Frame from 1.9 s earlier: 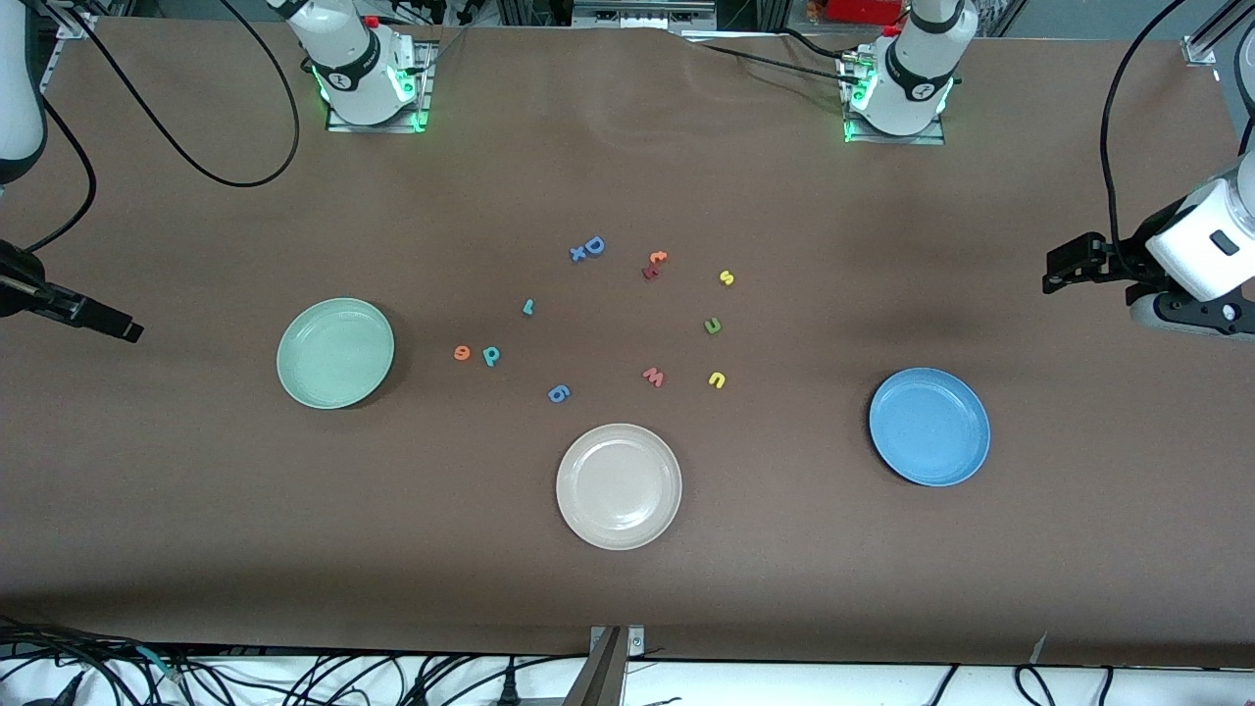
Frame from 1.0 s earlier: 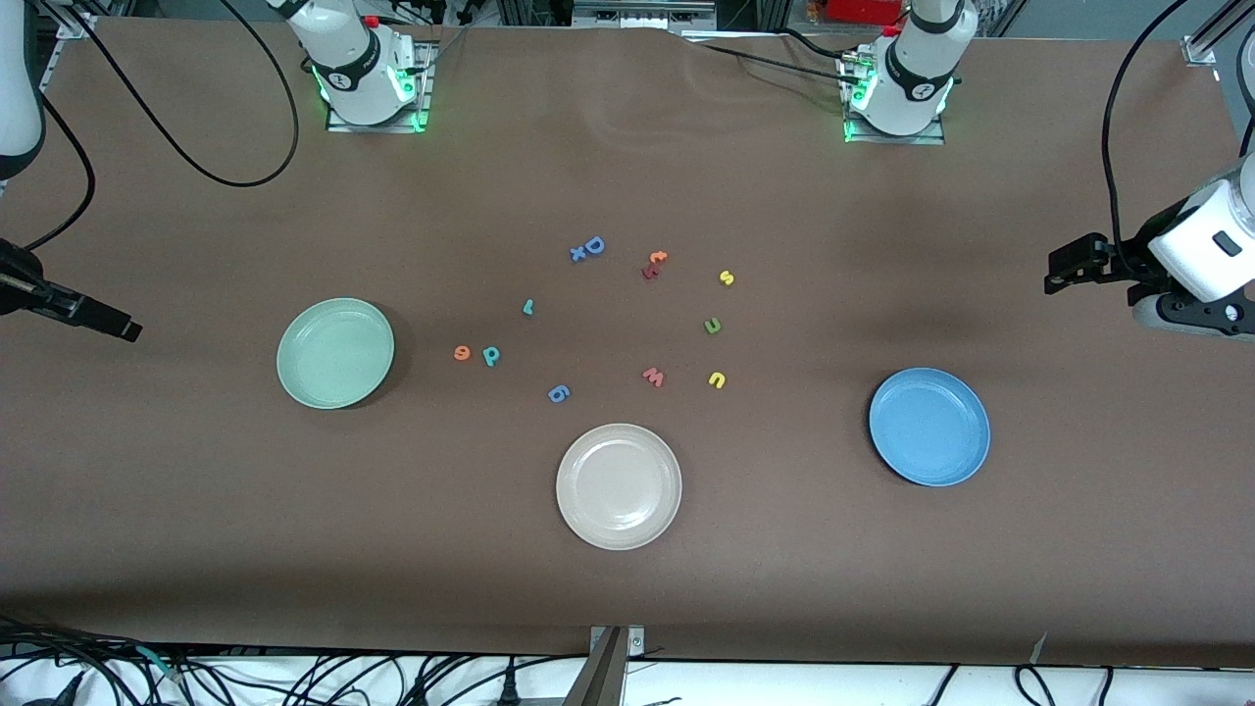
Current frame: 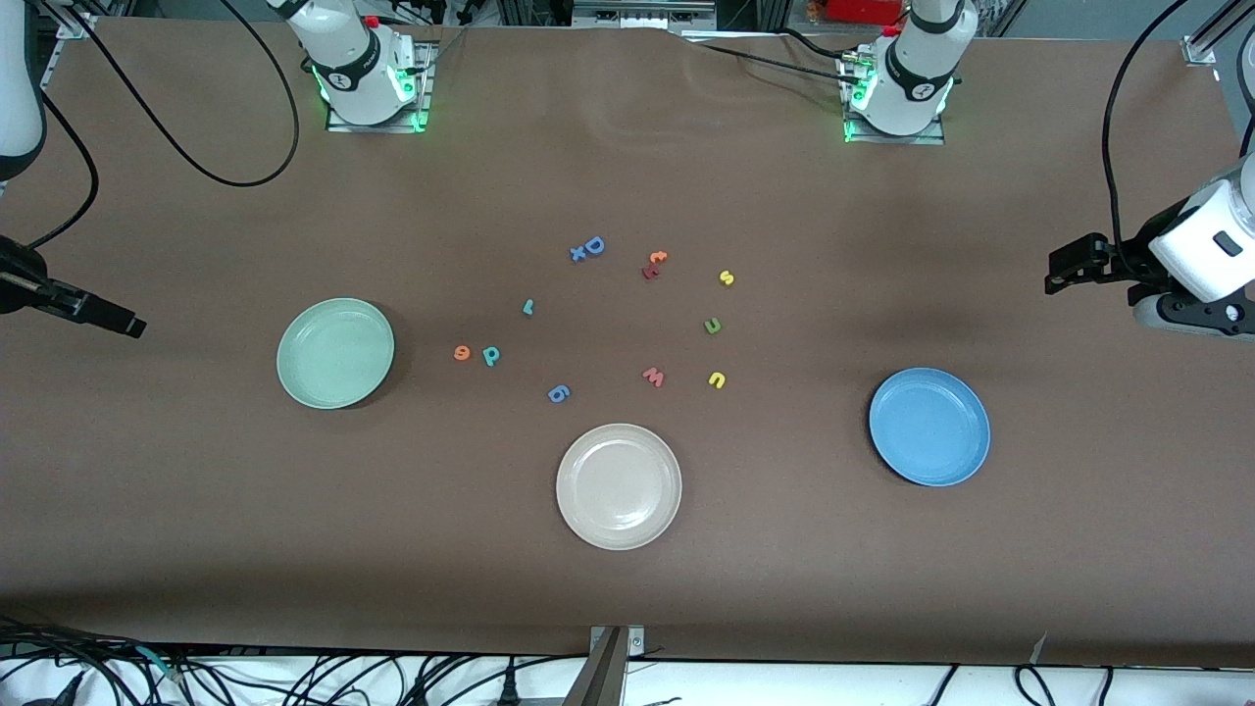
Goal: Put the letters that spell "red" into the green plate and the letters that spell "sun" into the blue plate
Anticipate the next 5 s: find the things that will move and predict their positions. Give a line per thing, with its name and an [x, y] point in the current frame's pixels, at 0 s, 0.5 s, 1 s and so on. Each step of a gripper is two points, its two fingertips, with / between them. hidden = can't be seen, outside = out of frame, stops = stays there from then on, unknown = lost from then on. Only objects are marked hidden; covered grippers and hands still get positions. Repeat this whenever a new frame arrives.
robot's right gripper: [81, 311]/[142, 331] [95, 312]/[154, 332] [119, 313]/[177, 333] [168, 312]/[223, 336] [228, 312]/[279, 341] [302, 316]/[348, 350] [352, 319]/[395, 353] [389, 324]/[431, 358] [429, 342]/[471, 373] [423, 346]/[465, 377] [414, 353]/[455, 385]

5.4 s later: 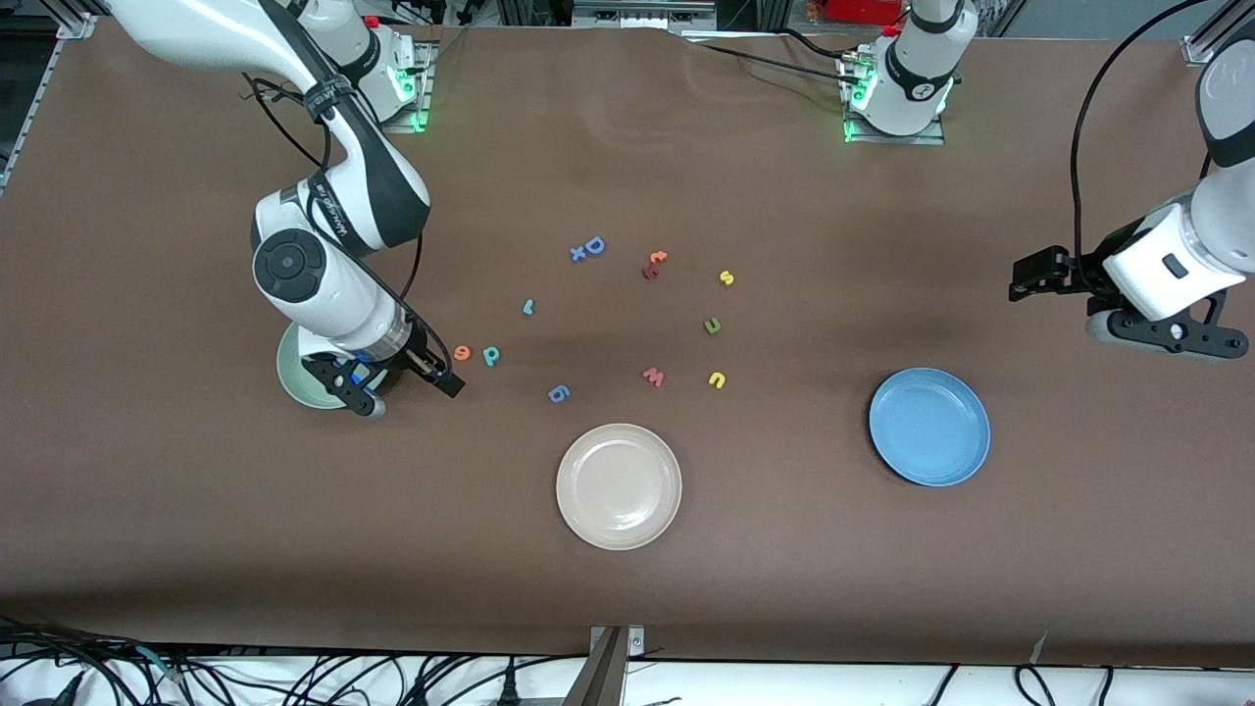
robot's left gripper: [1014, 293]/[1086, 306] [971, 301]/[1041, 318] [917, 331]/[983, 351] [877, 365]/[940, 387] [822, 370]/[884, 394] [774, 374]/[829, 401] [719, 377]/[772, 400] [705, 382]/[753, 404] [699, 375]/[745, 396] [699, 372]/[743, 392] [703, 373]/[738, 389]
robot's right gripper: [415, 354]/[455, 386] [445, 352]/[485, 383] [464, 345]/[503, 374] [470, 340]/[509, 369] [470, 339]/[509, 367] [471, 338]/[509, 367] [477, 338]/[513, 368] [476, 339]/[509, 369] [474, 342]/[504, 370] [477, 347]/[502, 370] [482, 347]/[505, 370]

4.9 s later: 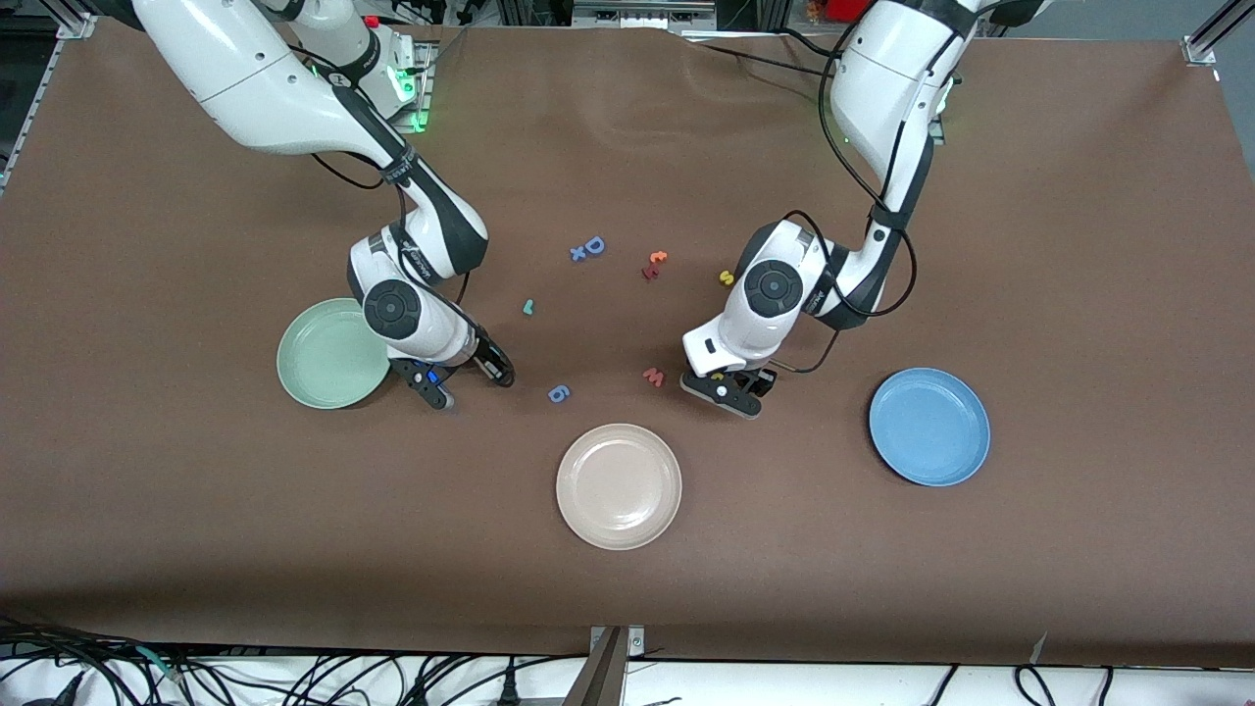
robot's left gripper: [702, 373]/[739, 390] [709, 377]/[728, 386] [711, 378]/[724, 384] [730, 378]/[743, 384] [796, 395]/[809, 404] [873, 415]/[885, 426] [925, 422]/[936, 434] [927, 413]/[954, 443] [897, 407]/[941, 444] [815, 397]/[866, 419] [772, 384]/[825, 391]
robot's right gripper: [482, 347]/[505, 370] [488, 352]/[502, 367] [485, 353]/[497, 365] [386, 333]/[402, 344] [333, 345]/[349, 353] [334, 341]/[365, 357] [400, 336]/[438, 361] [439, 345]/[473, 369] stops

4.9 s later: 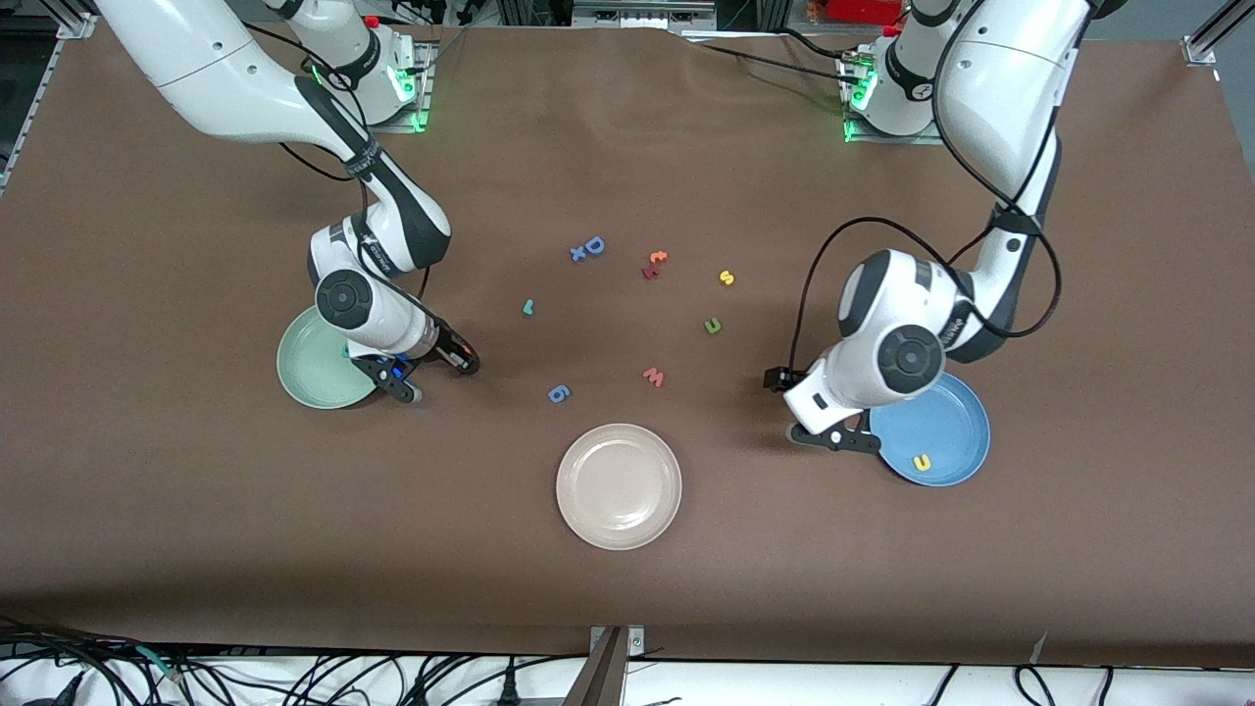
robot's left gripper: [777, 385]/[830, 394] [748, 370]/[799, 373] [732, 341]/[783, 340] [703, 333]/[752, 326] [698, 334]/[745, 327] [693, 331]/[738, 322] [688, 327]/[730, 318] [691, 330]/[731, 322] [690, 334]/[726, 326] stops
robot's right gripper: [449, 346]/[471, 363] [449, 346]/[472, 363] [454, 350]/[473, 365] [457, 353]/[470, 363] [424, 344]/[439, 355] [328, 338]/[346, 346] [316, 334]/[344, 346] [382, 319]/[422, 346] [478, 323]/[510, 353] [521, 296]/[553, 324] [517, 283]/[547, 309]

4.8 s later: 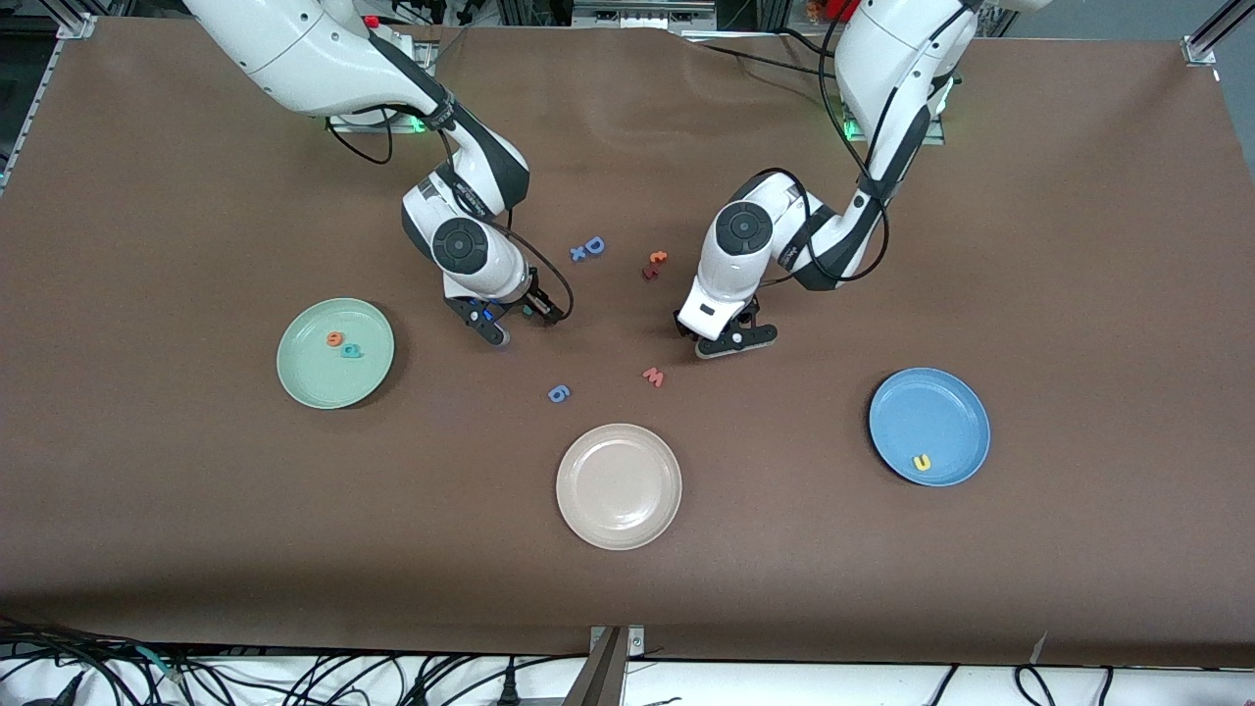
teal letter r: [527, 306] hidden hidden hidden hidden hidden hidden hidden hidden [324, 343] [324, 343]
robot's left gripper: [694, 334]/[722, 328] [694, 333]/[720, 328] [695, 331]/[714, 328] [697, 328]/[711, 325] [700, 327]/[714, 325] [750, 343]/[765, 341] [809, 360]/[825, 361] [868, 373]/[884, 378] [914, 391]/[930, 399] [932, 421]/[949, 431] [889, 421]/[934, 438]
robot's right gripper: [520, 283]/[551, 310] [513, 285]/[542, 310] [518, 293]/[535, 307] [525, 299]/[529, 302] [499, 302]/[503, 306] [384, 312]/[389, 315] [312, 326]/[317, 328] [305, 331]/[326, 340] [248, 321]/[297, 345] [158, 292]/[218, 324] [165, 273]/[230, 301]

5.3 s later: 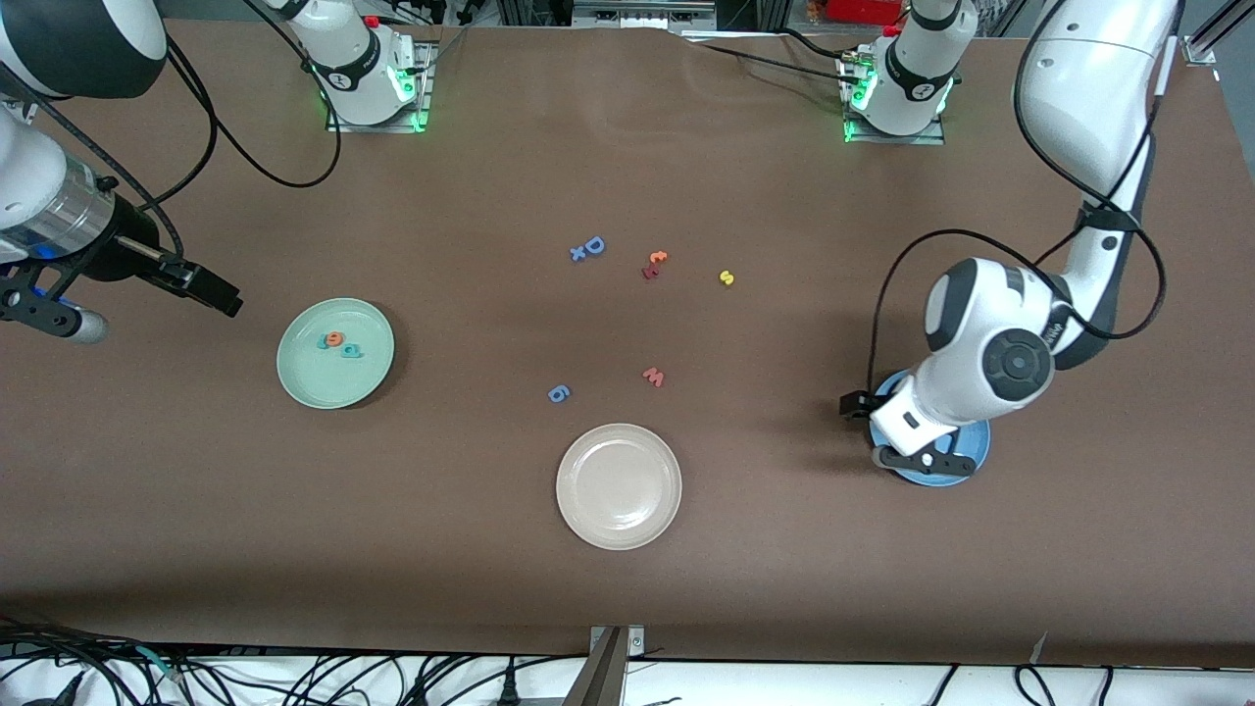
robot's left gripper: [851, 414]/[907, 422] [791, 378]/[846, 379] [746, 340]/[797, 337] [755, 297]/[806, 295] [731, 274]/[780, 271] [719, 270]/[767, 267] [712, 273]/[758, 269] [712, 273]/[755, 270] [711, 272]/[752, 269] [715, 277]/[751, 274] [711, 278]/[742, 274]
robot's right gripper: [169, 282]/[234, 309] [157, 300]/[221, 327] [155, 302]/[219, 329] [153, 300]/[217, 328] [146, 291]/[211, 319] [143, 290]/[207, 318] [139, 290]/[203, 319] [134, 292]/[194, 322] [133, 292]/[192, 322] [123, 291]/[182, 323] [123, 290]/[182, 321]

